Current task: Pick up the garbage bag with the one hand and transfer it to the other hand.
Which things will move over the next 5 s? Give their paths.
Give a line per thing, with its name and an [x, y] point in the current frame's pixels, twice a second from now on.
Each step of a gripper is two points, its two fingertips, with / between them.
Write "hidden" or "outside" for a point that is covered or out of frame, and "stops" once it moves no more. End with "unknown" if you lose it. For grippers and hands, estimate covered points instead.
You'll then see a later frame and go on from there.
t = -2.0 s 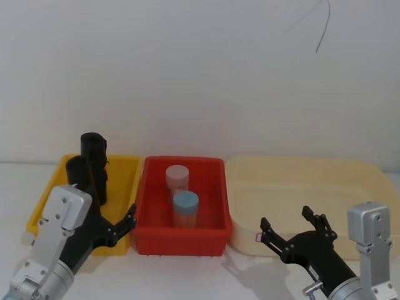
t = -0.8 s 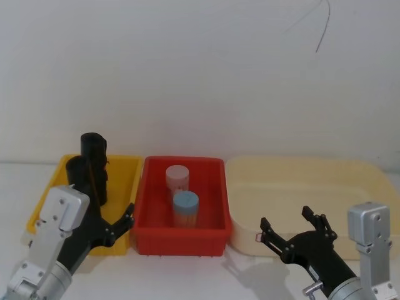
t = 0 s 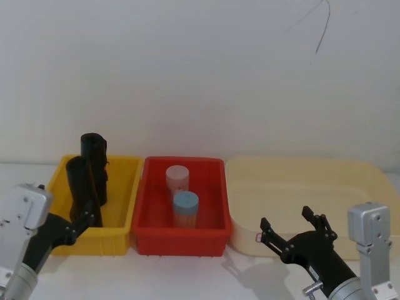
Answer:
black garbage bag roll: [84, 194] [84, 194] [84, 194] [84, 194] [84, 194] [83, 193] [88, 180] [105, 167] [138, 153] [180, 148] [231, 153]
robot's left gripper: [46, 188]/[91, 205] [44, 189]/[89, 203] [57, 180]/[99, 193] [59, 176]/[100, 187] [65, 177]/[105, 188] [70, 175]/[97, 180] [74, 165]/[92, 168] [97, 144]/[112, 149] [134, 130]/[149, 136] [180, 125]/[193, 132] [230, 127]/[243, 135]

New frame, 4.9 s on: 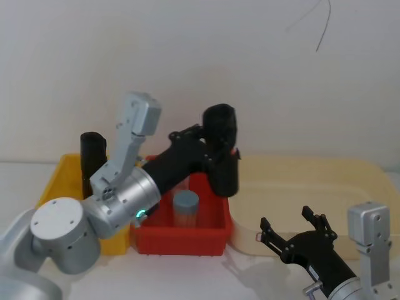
black garbage bag roll: [221, 150] [271, 163] [283, 171] [285, 173] [286, 174] [286, 174] [286, 173] [287, 171] [296, 169] [305, 166] [321, 162]
robot's left gripper: [218, 126]/[231, 134] [271, 138]/[284, 146] [285, 145]/[297, 154] [287, 147]/[299, 156] [288, 148]/[299, 156] [288, 148]/[299, 156] [288, 148]/[299, 156] [288, 147]/[299, 156] [288, 148]/[300, 157] [282, 143]/[307, 162] [279, 141]/[310, 164]
robot's right gripper: [262, 221]/[302, 208] [262, 221]/[302, 208] [262, 221]/[302, 208] [263, 220]/[302, 207] [263, 211]/[304, 197] [266, 201]/[306, 187] [267, 189]/[292, 181] [265, 184]/[287, 177] [266, 181]/[288, 174] [272, 180]/[294, 175] [301, 172]/[323, 168]

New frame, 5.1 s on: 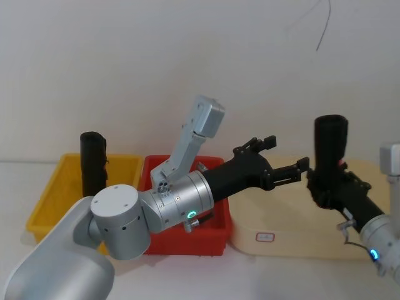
black garbage bag roll: [329, 161] [342, 190] [336, 202] stops
robot's left gripper: [279, 141]/[310, 164] [278, 141]/[309, 164] [250, 132]/[283, 153] [203, 121]/[238, 138] [147, 113]/[186, 127] [86, 116]/[129, 125] [32, 123]/[79, 129] [12, 127]/[60, 131] [6, 128]/[55, 132] stops
robot's right gripper: [310, 171]/[332, 167] [338, 169]/[368, 165] [344, 153]/[381, 144] [314, 143]/[350, 130] [264, 160]/[296, 142] [226, 177]/[256, 157] [200, 184]/[227, 163] [182, 197]/[207, 175] [174, 208]/[198, 185] [169, 210]/[193, 186] [169, 207]/[192, 185]

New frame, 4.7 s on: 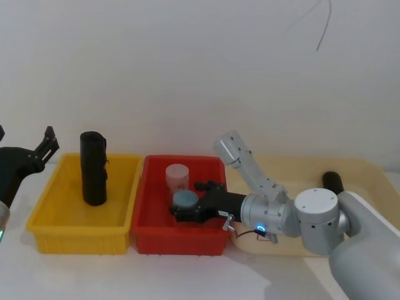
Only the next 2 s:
blue-lidded toothpick jar: [186, 211] [186, 211] [189, 198] [194, 182] [228, 143]
robot's right gripper: [169, 208]/[193, 185] [169, 209]/[192, 187] [174, 204]/[190, 189] [181, 175]/[198, 160] [216, 136]/[235, 122]

